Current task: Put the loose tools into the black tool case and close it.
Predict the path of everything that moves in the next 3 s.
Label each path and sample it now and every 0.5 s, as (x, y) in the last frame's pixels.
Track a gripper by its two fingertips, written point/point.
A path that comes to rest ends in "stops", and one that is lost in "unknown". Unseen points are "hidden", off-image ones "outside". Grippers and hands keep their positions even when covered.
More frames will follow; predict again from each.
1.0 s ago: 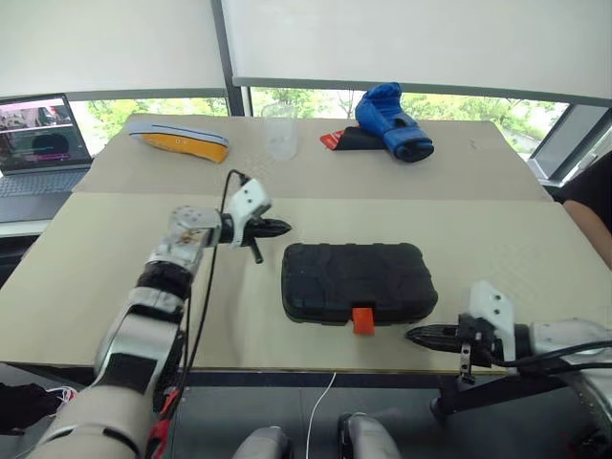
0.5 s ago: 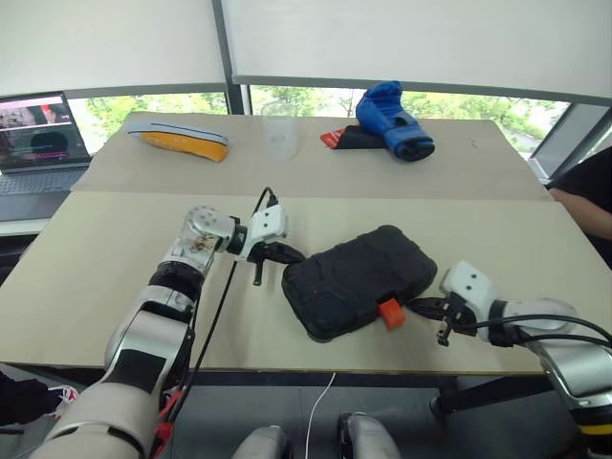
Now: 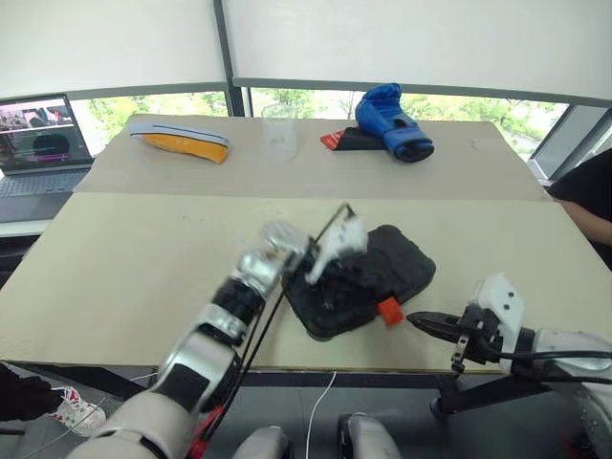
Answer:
left gripper: (377, 283)/(375, 287) (370, 286)/(368, 290) (365, 289)/(363, 293) (364, 288)/(362, 292) (368, 290)/(366, 293) (377, 294)/(375, 297) (380, 294)/(378, 297)
right gripper: (406, 317)/(407, 319) (392, 310)/(393, 313) (379, 304)/(380, 307) (381, 315)/(382, 317) (382, 328)/(383, 331) (378, 327)/(379, 330) (379, 320)/(380, 323)

